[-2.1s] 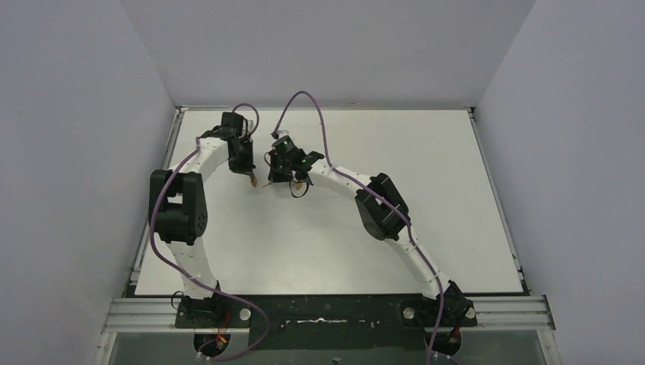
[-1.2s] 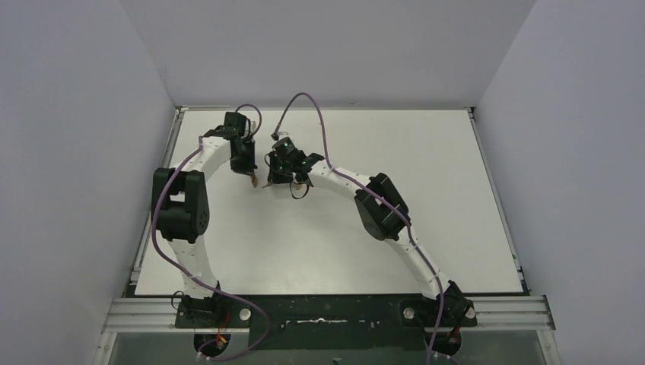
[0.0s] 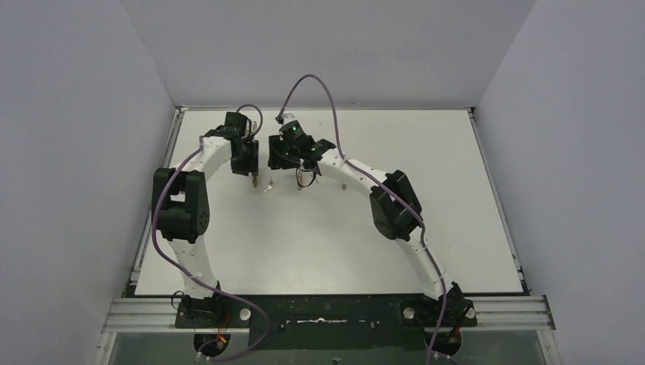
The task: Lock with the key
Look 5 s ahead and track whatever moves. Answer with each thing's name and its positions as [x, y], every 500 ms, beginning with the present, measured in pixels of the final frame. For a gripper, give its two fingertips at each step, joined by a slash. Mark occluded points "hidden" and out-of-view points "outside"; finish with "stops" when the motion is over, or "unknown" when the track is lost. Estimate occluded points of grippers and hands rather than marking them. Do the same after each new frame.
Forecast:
robot's left gripper: [249, 174]/[255, 174] [242, 170]/[260, 169] [237, 161]/[259, 160] stops
robot's right gripper: [272, 165]/[281, 164] [287, 153]/[298, 151] [296, 169]/[308, 166] [297, 180]/[307, 178] [300, 183]/[305, 182] [299, 180]/[303, 180] [302, 179]/[306, 179] [296, 174]/[307, 173] [315, 150]/[322, 150] [316, 165]/[320, 165] [315, 174]/[318, 174]

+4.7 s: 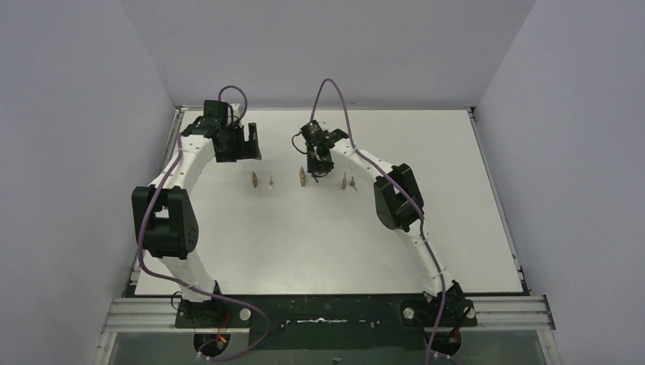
robot's right gripper: [315, 173]/[319, 173] [315, 176]/[318, 175] [316, 178]/[319, 178] [318, 176]/[324, 176] [337, 148]/[346, 148] [346, 168]/[354, 168] [344, 178]/[352, 178] [341, 186]/[348, 186] [342, 186]/[345, 186] [344, 182]/[347, 182] [338, 160]/[347, 161]

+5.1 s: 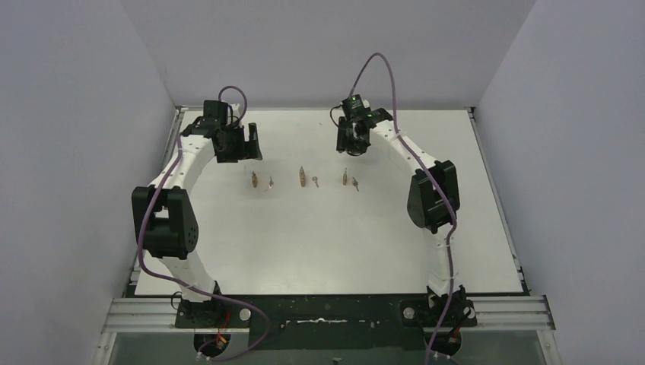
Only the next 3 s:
robot's left gripper: [238, 159]/[260, 157] [238, 160]/[260, 158] [237, 159]/[259, 157] [234, 153]/[256, 152] [232, 150]/[254, 149] [224, 141]/[248, 140] [221, 145]/[248, 146]
robot's right gripper: [343, 152]/[351, 153] [367, 182]/[374, 183] [357, 184]/[362, 184] [353, 181]/[357, 182] [351, 170]/[365, 171] [374, 122]/[401, 127] [401, 153]/[429, 161]

